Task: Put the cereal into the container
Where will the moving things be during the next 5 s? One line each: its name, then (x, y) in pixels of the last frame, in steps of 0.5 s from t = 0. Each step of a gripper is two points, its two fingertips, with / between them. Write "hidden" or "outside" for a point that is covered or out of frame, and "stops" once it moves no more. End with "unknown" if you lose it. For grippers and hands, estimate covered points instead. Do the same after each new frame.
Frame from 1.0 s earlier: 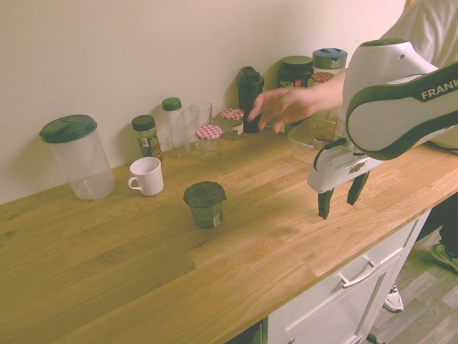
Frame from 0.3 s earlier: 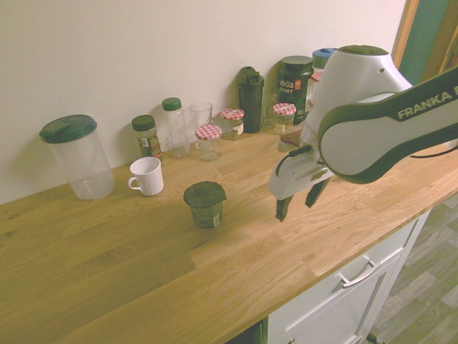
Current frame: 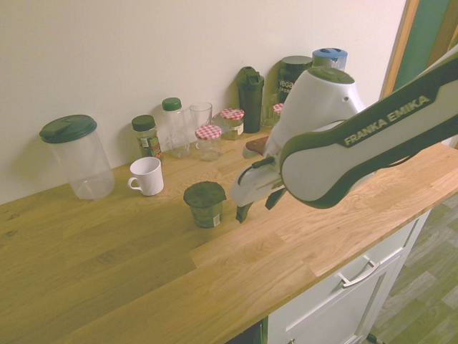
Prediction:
dark green cereal cup: (205, 204) (205, 204) (205, 204) (203, 202) (200, 204) (197, 205) (198, 200) (218, 169) (277, 109) (314, 100) (341, 114)
robot gripper: (240, 222)/(268, 209) (203, 220)/(229, 204) (199, 223)/(222, 201) (190, 218)/(214, 198) (185, 218)/(212, 199) (184, 218)/(212, 201) (184, 210)/(213, 196) (203, 177)/(233, 165) (261, 114)/(291, 107) (299, 103)/(329, 98) (325, 117)/(354, 113)

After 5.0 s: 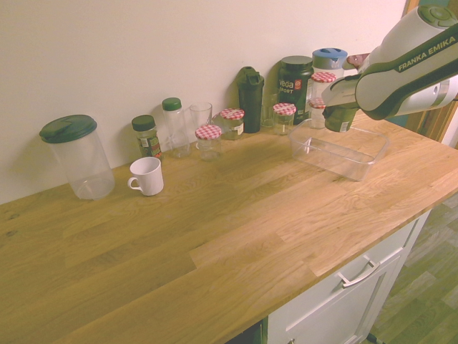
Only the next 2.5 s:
dark green cereal cup: (341, 114) (334, 133) (332, 142) (331, 144) stops
robot gripper: (325, 117)/(354, 113) (320, 136)/(348, 131) (319, 145)/(346, 139) (320, 144)/(348, 139) (320, 139)/(348, 138) (321, 137)/(348, 138)

